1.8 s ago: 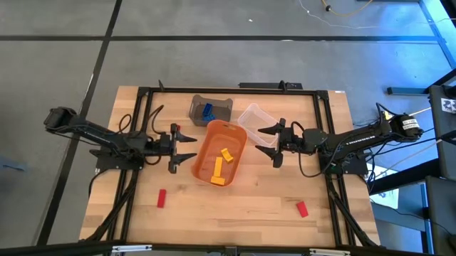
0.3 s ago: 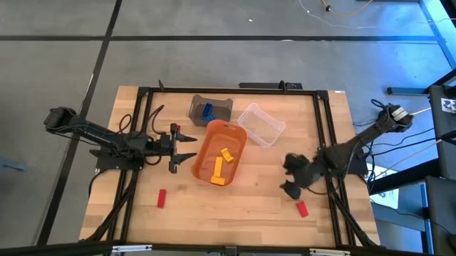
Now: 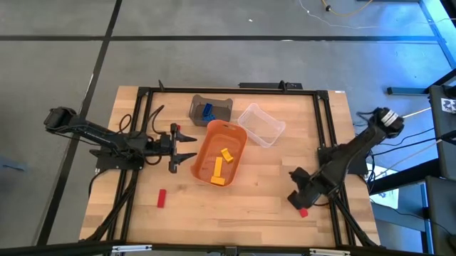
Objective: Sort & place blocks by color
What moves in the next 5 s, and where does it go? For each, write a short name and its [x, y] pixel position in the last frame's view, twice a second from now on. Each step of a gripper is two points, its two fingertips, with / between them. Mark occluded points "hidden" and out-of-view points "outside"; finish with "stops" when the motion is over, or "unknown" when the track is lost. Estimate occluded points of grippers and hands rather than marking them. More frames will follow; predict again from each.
wide red block: [302, 209] [302, 209] [302, 209] [303, 210] hidden [253, 168] [257, 151] [262, 135] [266, 123] [263, 122] [261, 127]
robot's right gripper: [295, 198]/[304, 188] [293, 206]/[303, 198] [295, 211]/[305, 203] [300, 209]/[304, 205] [284, 206]/[285, 200] [251, 172]/[251, 166] [257, 156]/[257, 150] [258, 138]/[259, 131] [262, 124]/[266, 119] [260, 122]/[264, 118] [258, 126]/[262, 122]

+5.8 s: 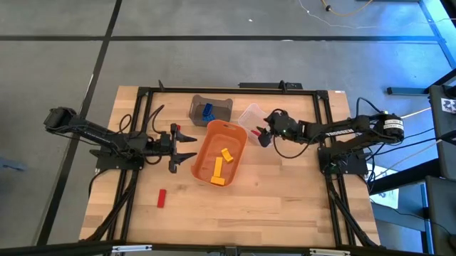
robot's left gripper: [197, 140]/[197, 153] [197, 140]/[197, 153] [197, 139]/[197, 152] [197, 139]/[197, 152] [197, 139]/[197, 152] [197, 139]/[197, 152] [198, 138]/[199, 149] [190, 145]/[194, 155] [165, 182]/[173, 188] [157, 193]/[167, 198] [157, 195]/[166, 200]
robot's right gripper: [256, 127]/[263, 120] [254, 133]/[260, 120] [254, 150]/[255, 134] stops

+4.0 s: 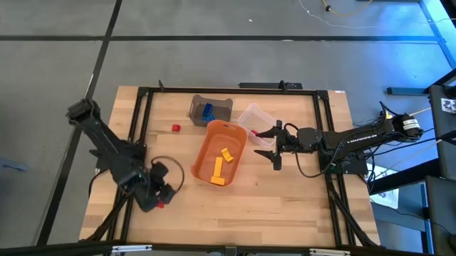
long red block: [162, 198] [162, 198] [162, 198] [165, 196] [183, 171] [199, 153] [207, 150] [214, 146] [225, 148] [235, 149] [235, 149]
robot's left gripper: [165, 182]/[173, 188] [157, 193]/[167, 198] [157, 195]/[166, 200] [162, 196]/[165, 199] [181, 171]/[183, 175] [214, 145]/[215, 149] [216, 147]/[216, 151] [216, 146]/[216, 150] [222, 148]/[222, 152] [236, 150]/[236, 154] [236, 150]/[236, 154]
robot's right gripper: [254, 151]/[255, 136] [254, 151]/[255, 136] [254, 151]/[255, 136] [254, 151]/[255, 136] [254, 151]/[255, 136] [254, 151]/[255, 135] [254, 150]/[255, 135] [254, 151]/[255, 136] [245, 150]/[246, 135] [240, 151]/[240, 137] [233, 157]/[232, 142]

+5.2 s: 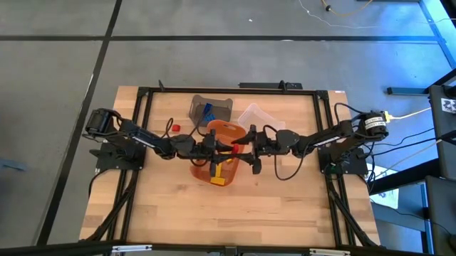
long red block: [235, 150] [235, 150] [248, 142] [261, 132] [269, 125] stops
robot's left gripper: [236, 151]/[236, 154] [235, 150]/[236, 156] [217, 139]/[218, 151] [203, 137]/[203, 149] [203, 136]/[203, 148] [203, 136]/[203, 147] [203, 136]/[203, 148] [203, 136]/[203, 148] [203, 136]/[203, 148] [201, 130]/[203, 141] [181, 122]/[190, 129]
robot's right gripper: [232, 155]/[231, 143] [231, 152]/[231, 147] [245, 143]/[246, 138] [254, 136]/[256, 131] [268, 120]/[271, 117] [262, 124]/[265, 121] [261, 125]/[265, 120] [259, 127]/[262, 121] [259, 132]/[261, 126] stops

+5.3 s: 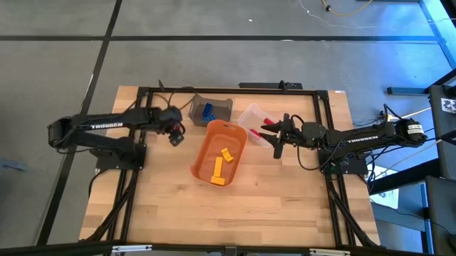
small red block: [176, 128] [176, 128] [176, 128] [176, 128] [176, 128] [179, 125] [191, 115] [199, 127] [200, 131] [211, 126] [228, 119]
robot's left gripper: [173, 124]/[180, 133] [171, 125]/[173, 135] [176, 122]/[175, 132] [176, 125]/[175, 135] [175, 126]/[175, 134] [175, 127]/[175, 132] [189, 112]/[190, 117] [203, 131]/[204, 136] [203, 130]/[204, 135] [203, 131]/[204, 136] [218, 130]/[220, 134]

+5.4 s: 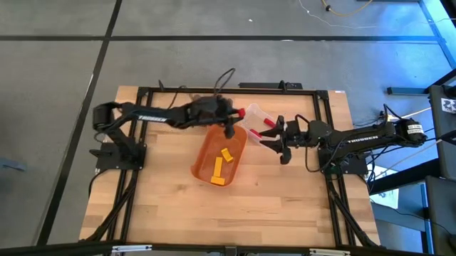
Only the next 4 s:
small red block: [242, 112] [246, 114] [250, 115] [254, 117] stops
robot's left gripper: [240, 114]/[242, 118] [249, 112]/[251, 116] [253, 115]/[255, 123] [241, 107]/[245, 117] [213, 123]/[214, 135] [197, 123]/[197, 134] [197, 122]/[197, 133] [195, 125]/[195, 126] [187, 129]/[187, 129]

